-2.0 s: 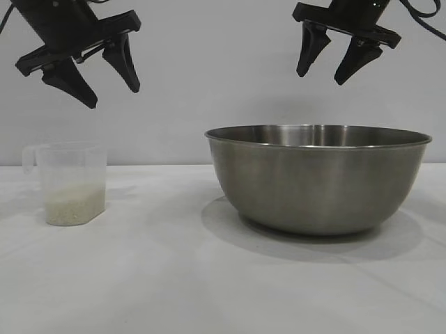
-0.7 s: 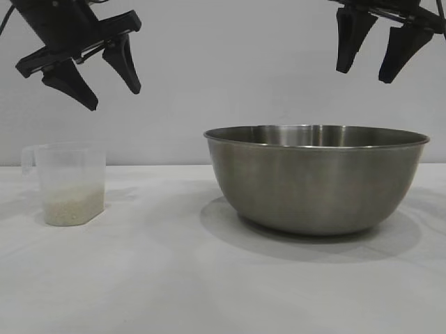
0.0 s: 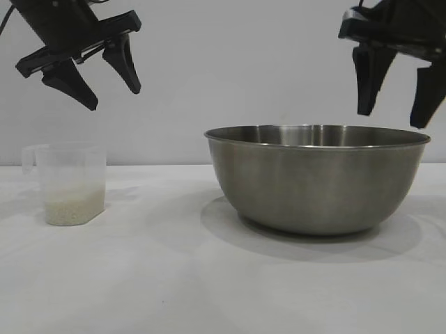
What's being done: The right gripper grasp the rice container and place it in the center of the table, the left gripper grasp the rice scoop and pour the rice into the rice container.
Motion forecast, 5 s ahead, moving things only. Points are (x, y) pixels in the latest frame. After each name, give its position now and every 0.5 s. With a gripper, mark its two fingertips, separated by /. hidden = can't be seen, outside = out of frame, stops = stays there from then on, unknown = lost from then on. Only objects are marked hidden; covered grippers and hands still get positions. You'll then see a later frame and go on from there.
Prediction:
stainless steel bowl: (317, 179) (317, 179) (289, 179) (254, 185) stops
right gripper: (364, 114)/(417, 127) (381, 167)/(417, 177) (370, 170)/(385, 172) (342, 175)/(356, 178) (343, 137)/(376, 141) (350, 96)/(401, 101) outside outside outside outside outside

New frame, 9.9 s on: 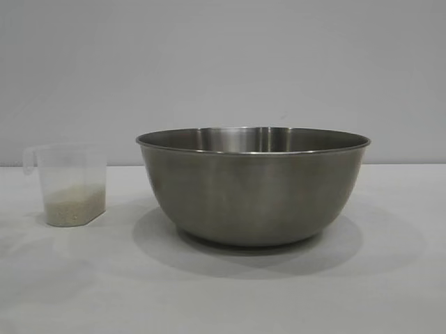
clear plastic measuring scoop: (69, 183) (69, 183) (69, 183) (76, 183) (82, 179) (121, 86) (173, 50) (196, 56) (217, 65) (218, 72) (212, 70)
left gripper: outside (18, 151)/(12, 163) (44, 157)/(36, 170) (65, 162)/(54, 163) (76, 157)/(66, 155) (111, 76)/(104, 57) (169, 16)/(165, 8) (203, 19)/(201, 9) (235, 26)/(236, 14) (237, 32)/(239, 21) (237, 32)/(240, 21)

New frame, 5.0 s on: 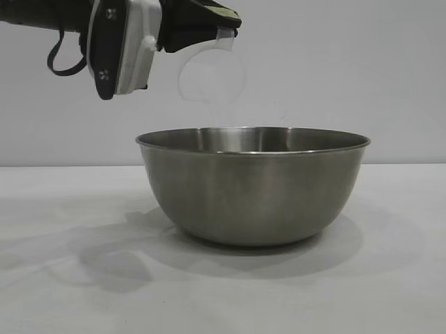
clear plastic measuring scoop: (212, 70) (208, 69) (211, 69) (201, 58) (147, 78) (94, 98) (77, 152) (74, 176) stops
left gripper: (237, 32)/(240, 21) (236, 33)/(240, 22) (235, 31)/(239, 20) (210, 21)/(211, 11) (156, 49)/(153, 42) (103, 76)/(94, 73) (86, 127)/(75, 125) (78, 155)/(68, 154) (50, 177)/(34, 188) (19, 99)/(15, 124) (12, 68)/(7, 85)

